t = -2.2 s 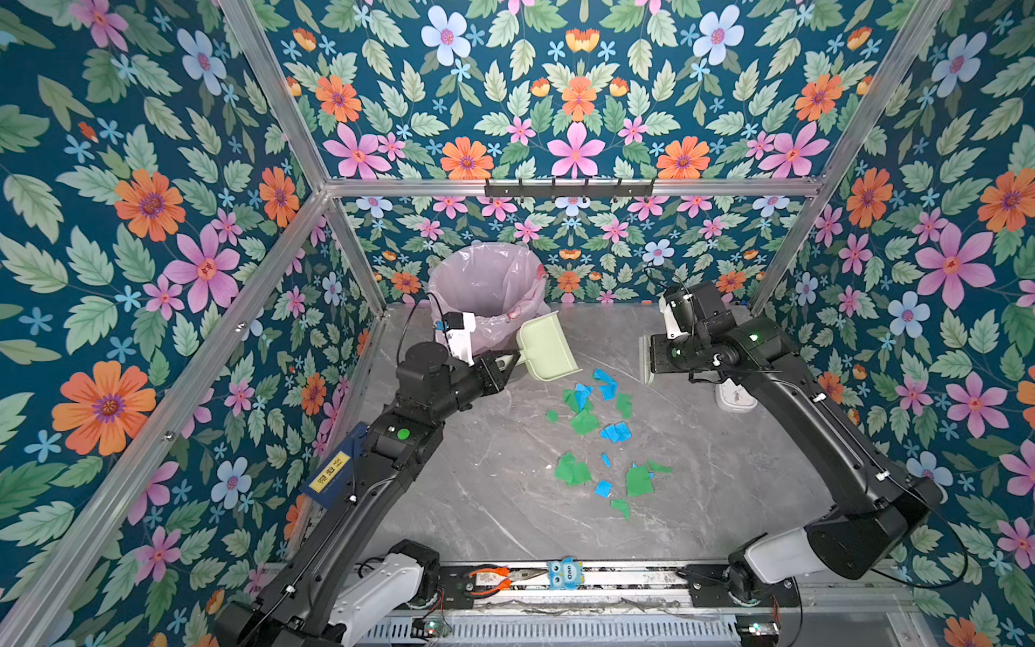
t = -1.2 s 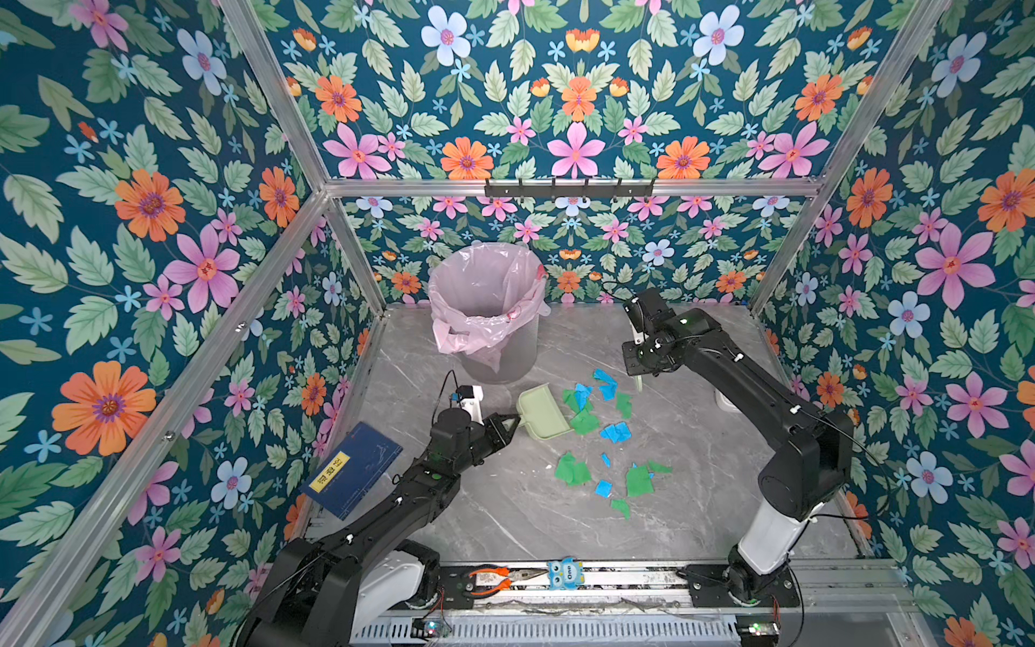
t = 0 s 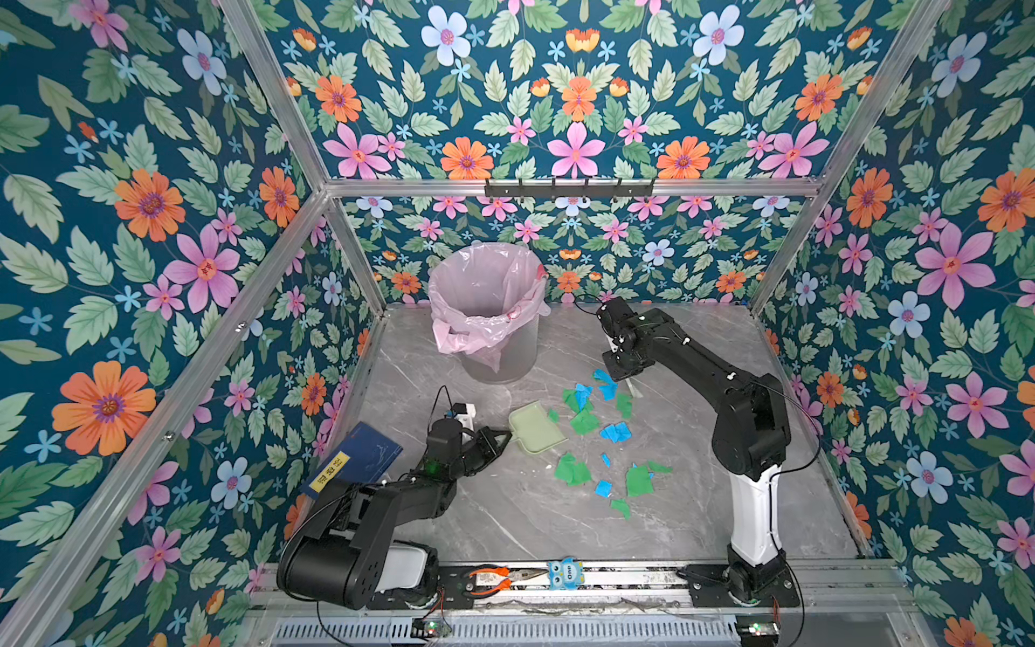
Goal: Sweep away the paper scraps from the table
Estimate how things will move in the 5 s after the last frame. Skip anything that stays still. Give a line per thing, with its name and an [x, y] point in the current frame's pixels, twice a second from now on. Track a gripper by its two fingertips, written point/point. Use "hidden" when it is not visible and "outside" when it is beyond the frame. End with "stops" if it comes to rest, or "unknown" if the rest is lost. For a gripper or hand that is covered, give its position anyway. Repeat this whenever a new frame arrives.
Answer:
pale green dustpan: [534, 427] [539, 422] [543, 424] [545, 423] [545, 420] [550, 416] [557, 409] [558, 397] [558, 384] [557, 373] [558, 347]
pale green hand brush: [624, 378] [602, 387] [576, 398] [562, 403] [559, 401] [577, 386] [598, 376] [612, 366] [625, 366] stops
blue paper scrap: [606, 385] [592, 395] [563, 400] [553, 414] [546, 404] [552, 400] [562, 390] [567, 375] [572, 364] [600, 388] [608, 391]
blue paper scrap: [581, 396] [579, 398] [568, 408] [550, 419] [549, 424] [554, 422] [560, 413] [561, 402] [561, 391] [562, 379] [563, 354]
green paper scrap: [571, 400] [571, 401] [558, 414] [552, 431] [547, 435] [551, 430] [555, 422] [558, 410] [559, 397] [558, 387] [559, 362]
tiny green paper scrap: [551, 416] [558, 411] [553, 408] [539, 421] [536, 424] [540, 421] [545, 411] [547, 399] [547, 387] [545, 376] [545, 350]
green paper scrap: [624, 406] [613, 409] [603, 416] [591, 418] [589, 419] [591, 418] [599, 414] stops
robot's left gripper: [508, 436]/[510, 434] [513, 428]/[515, 427] [517, 431]/[519, 429] [518, 432]/[520, 430] [520, 428]/[522, 427] [524, 424]/[525, 423] [526, 418]/[527, 416] [526, 404]/[527, 402] [525, 392]/[526, 390] [523, 383]/[524, 381] [523, 358]/[523, 356]
robot's right gripper: [624, 371]/[626, 371] [598, 381]/[599, 380] [575, 390]/[576, 389] [560, 398]/[561, 397] [561, 391]/[563, 390] [586, 378]/[588, 378] [604, 371]/[606, 371] [620, 364]/[622, 364] [635, 365]/[637, 364] stops

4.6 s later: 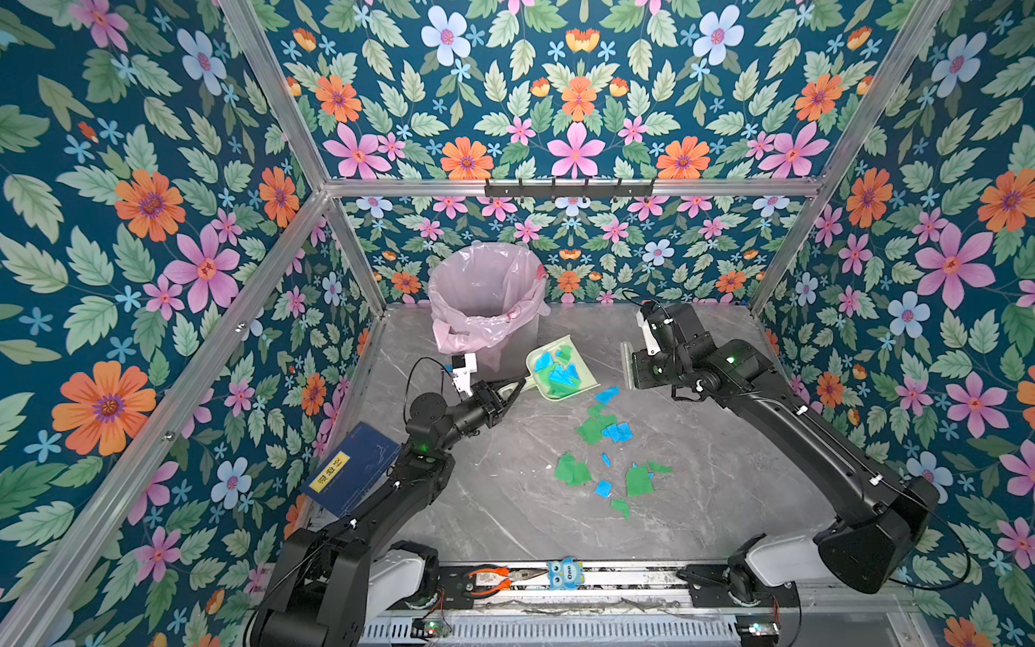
pale green dustpan: [556, 370] [558, 341] [519, 294] [490, 273] [469, 275] [469, 274] [469, 273] [469, 272] [493, 273] [517, 275] [553, 343]
pale green hand brush: [629, 366] [629, 367] [627, 367] [624, 367] [624, 364] [626, 362] [629, 361] [631, 359] [639, 358] [647, 357] [656, 367]
blue paper scrap: [563, 377] [563, 348] [524, 299] [495, 278] [474, 280] hidden hidden hidden hidden hidden hidden
green paper scrap: [558, 385] [560, 356] [522, 307] [493, 286] [474, 288] hidden hidden hidden hidden hidden hidden
tiny green paper scrap: [545, 374] [545, 345] [506, 299] [477, 278] [458, 278] hidden hidden hidden hidden hidden hidden
robot's left gripper: [523, 381]/[523, 379] [522, 352]/[523, 350] [485, 309]/[485, 307] [459, 285]/[460, 282] [444, 283]/[446, 280] [437, 291]/[439, 289] [434, 280]/[438, 278] [463, 267]/[467, 266] [460, 258]/[464, 257] [499, 275]/[504, 274] [538, 351]/[541, 351]
robot's right gripper: [638, 365]/[639, 364] [638, 365]/[639, 365] [636, 366]/[638, 366] [633, 365]/[635, 364] [632, 363]/[634, 363] [634, 366]/[636, 366] [637, 363]/[639, 363] [640, 360]/[641, 359] [641, 356]/[643, 355] [654, 357]/[656, 357] [662, 367]/[664, 366]

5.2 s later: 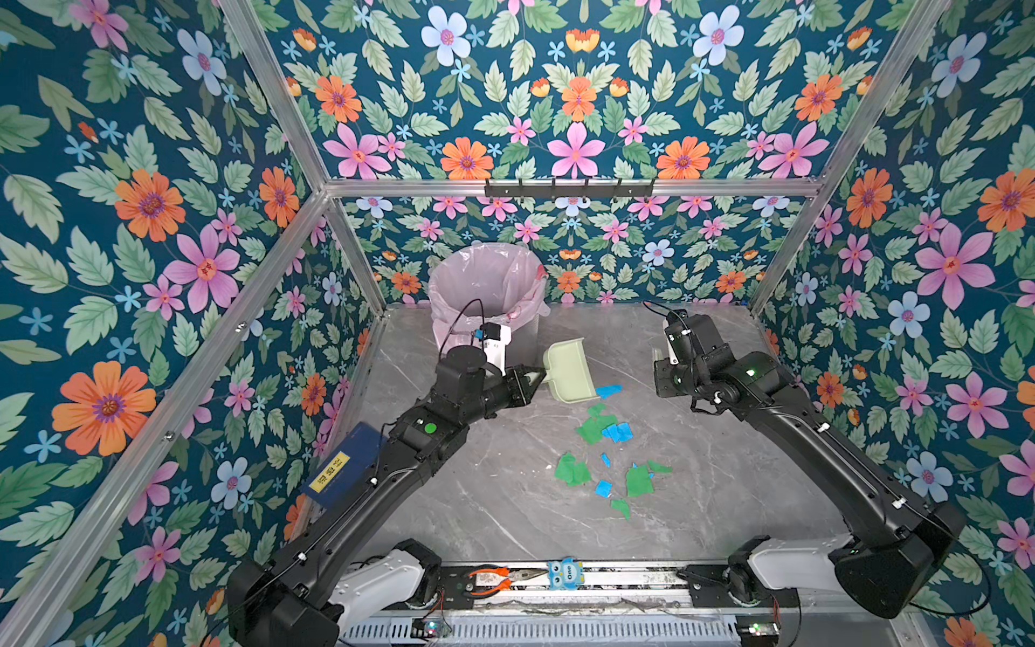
pale green dustpan: [568, 370] [562, 398] [550, 409] [546, 418] [543, 424] [535, 426] [523, 429] [526, 449] [537, 465] [549, 462] [551, 461]
pale green hand brush: [660, 370] [657, 383] [658, 397] [653, 410] [662, 439] [674, 473] [669, 489] [665, 485] [651, 481] [613, 466] [576, 451]
small blue paper scrap: [603, 488] [603, 488] [603, 488] [603, 488] [603, 488] [603, 488] [603, 488] [603, 488] [603, 488] [599, 487] [578, 478]
green paper scrap: [642, 477] [642, 477] [642, 477] [642, 477] [642, 477] [642, 477] [642, 477] [641, 479] [633, 478] [602, 465] [569, 452]
robot's left gripper: [542, 372]/[545, 371] [540, 402]/[542, 401] [527, 411]/[530, 409] [523, 422]/[524, 421] [515, 421]/[517, 420] [514, 425]/[516, 424] [500, 425]/[503, 424] [497, 456]/[499, 454] [509, 463]/[511, 461] [521, 459]/[523, 458] [522, 459]/[525, 458]
robot's right gripper: [665, 372]/[667, 372] [662, 382]/[664, 382] [662, 397]/[663, 397] [655, 405]/[657, 405] [664, 415]/[666, 415] [674, 473]/[676, 473] [669, 476]/[671, 476] [670, 472]/[672, 472] [643, 464]/[645, 464] [612, 446]/[613, 446] [578, 432]/[579, 432]

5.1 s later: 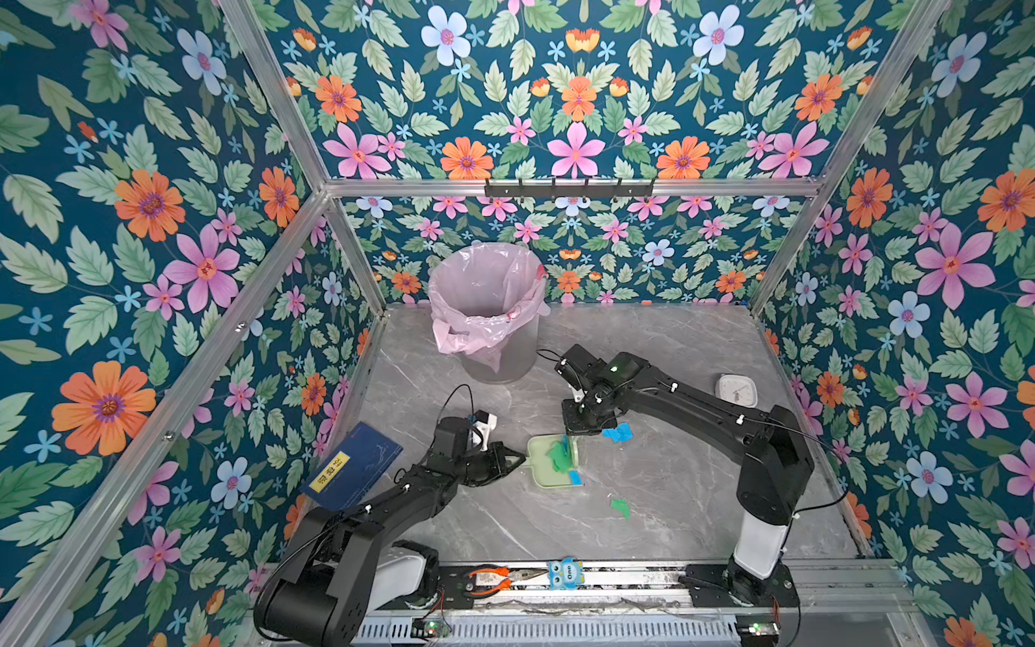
pale green dustpan: [551, 461] [551, 461] [551, 461] [549, 462] [547, 464] [547, 464] [549, 462] [551, 461] [552, 458] [558, 448] [566, 427]
pale green hand brush: [572, 448] [589, 443] [640, 485] [627, 499] [587, 471] [577, 456] [586, 445] [584, 445] [574, 447] [581, 430] [611, 403]
small blue paper scrap: [574, 477] [569, 474] [569, 474] [568, 477] [566, 478] [564, 477] [564, 476] [564, 475] [563, 473] [568, 465] [579, 443]
green paper scrap: [560, 455] [556, 450] [558, 450] [555, 452] [553, 454] [550, 454] [552, 452] [551, 452] [549, 451] [554, 442] [563, 421]
green paper scrap: [564, 453] [561, 446] [562, 446] [560, 449] [558, 451] [555, 451] [557, 449] [556, 451] [555, 453] [560, 444] [569, 424]
small green paper scrap: [621, 506] [621, 506] [621, 506] [615, 504] [578, 473] [561, 464] [560, 463] [560, 463] [559, 461] [563, 453] [572, 432]
robot's left gripper: [522, 460]/[525, 459] [523, 460]/[525, 459] [524, 459]/[526, 457] [522, 462]/[525, 461] [520, 467]/[522, 466] [522, 467]/[524, 466] [521, 463]/[523, 462] [521, 463]/[523, 461] [521, 460]/[523, 459] [527, 450]/[529, 448] [534, 430]/[535, 428]
robot's right gripper: [575, 431]/[577, 431] [590, 430]/[592, 429] [645, 467]/[647, 466] [627, 487]/[629, 487] [589, 450]/[591, 451] [580, 444]/[582, 443] [599, 427]/[600, 426] [582, 438]/[583, 437] [571, 440]/[572, 439] [580, 427]/[582, 426] [619, 395]/[621, 395]

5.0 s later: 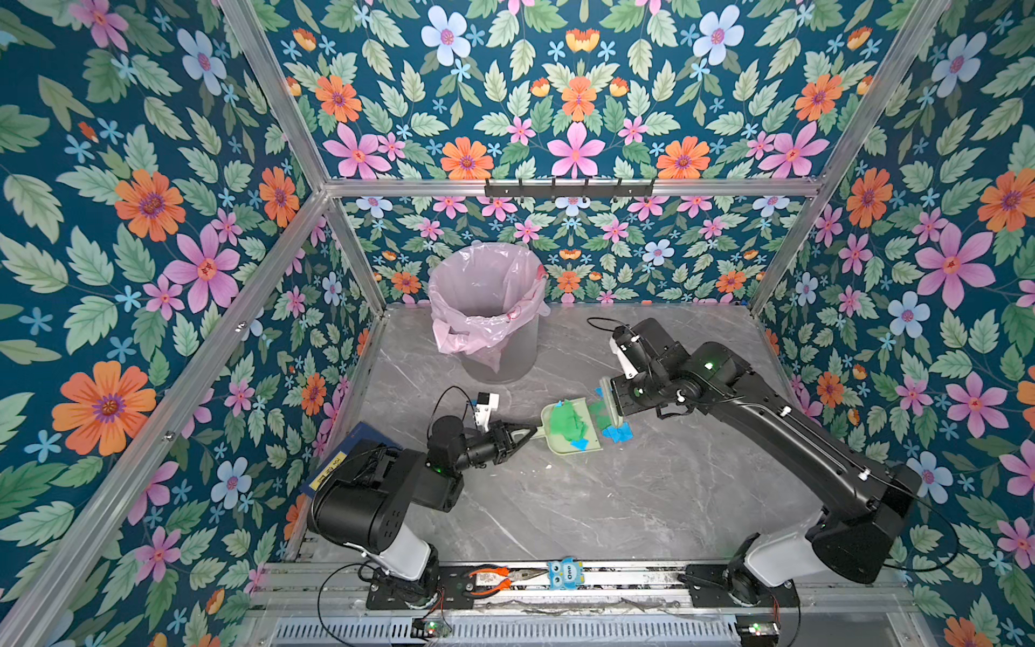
pale green dustpan: [566, 427] [568, 378] [574, 345] [530, 296] [491, 262] [468, 266] [464, 273] [459, 275] [457, 256] [482, 246] [539, 309]
pale green hand brush: [611, 403] [637, 390] [640, 387] [638, 385] [636, 384] [636, 387] [637, 388] [637, 388] [639, 387] [641, 378] [660, 369]
small blue paper scrap: [579, 443] [582, 396] [590, 362] [548, 310] [509, 273] [487, 277] hidden hidden hidden hidden hidden
green paper scrap: [563, 421] [564, 372] [569, 340] [524, 293] [483, 260] [464, 267] [469, 278] [496, 294] hidden hidden hidden
green paper scrap: [569, 424] [571, 377] [577, 343] [533, 295] [492, 263] [471, 271] [474, 282] [498, 296] hidden hidden hidden
small green paper scrap: [572, 432] [574, 385] [581, 351] [537, 302] [497, 269] [477, 275] [478, 286] hidden hidden hidden hidden
robot's left gripper: [534, 430]/[535, 428] [535, 383]/[536, 382] [537, 352]/[538, 350] [506, 293]/[506, 291] [456, 279]/[456, 276] [434, 276]/[435, 274] [439, 275]/[442, 272] [454, 270]/[458, 269] [454, 249]/[458, 248] [464, 244]/[469, 243] [526, 314]/[530, 313]
robot's right gripper: [619, 395]/[621, 395] [645, 386]/[647, 386] [650, 383]/[652, 383] [649, 382]/[651, 382] [647, 381]/[648, 381] [645, 385]/[647, 384] [645, 385]/[647, 385] [647, 387]/[649, 387] [647, 386]/[649, 386] [650, 377]/[652, 376] [668, 367]/[670, 367]

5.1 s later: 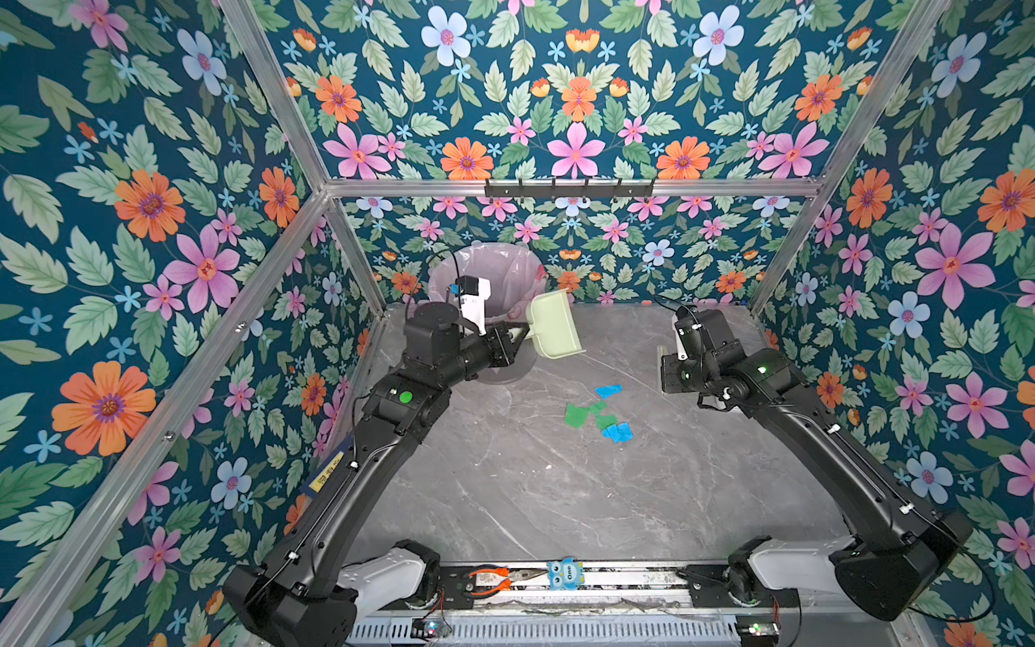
pale green dustpan: [551, 325] [558, 388] [545, 404] [545, 414] [546, 428] stops
pale green hand brush: [665, 367] [660, 385] [660, 395] [661, 401] [644, 414] [623, 419] [598, 420] [574, 416] [612, 387] [611, 380] [577, 400]
blue paper scrap: [616, 432] [616, 432] [616, 432] [616, 432] [616, 432] [610, 432] [588, 435] [563, 441] stops
green paper scrap: [576, 416] [576, 416] [576, 416] [576, 416] [576, 416] [576, 416] [569, 415] [555, 411] stops
green paper scrap: [603, 419] [603, 419] [603, 419] [603, 419] [603, 419] [598, 417] [582, 417] hidden [584, 404] [584, 404] [568, 413]
robot's left gripper: [527, 328]/[531, 327] [534, 390]/[536, 389] [524, 410]/[527, 409] [525, 418]/[528, 416] [524, 431]/[527, 430] [515, 439]/[518, 437] stops
robot's right gripper: [670, 369]/[672, 369] [664, 382]/[666, 382] [663, 392]/[665, 392] [665, 399]/[667, 399] [650, 410]/[651, 410] [622, 413]/[623, 412] [598, 412]/[599, 411] [572, 408]/[574, 407] [612, 379]/[614, 378] [619, 365]/[620, 364] [590, 391]/[591, 390]

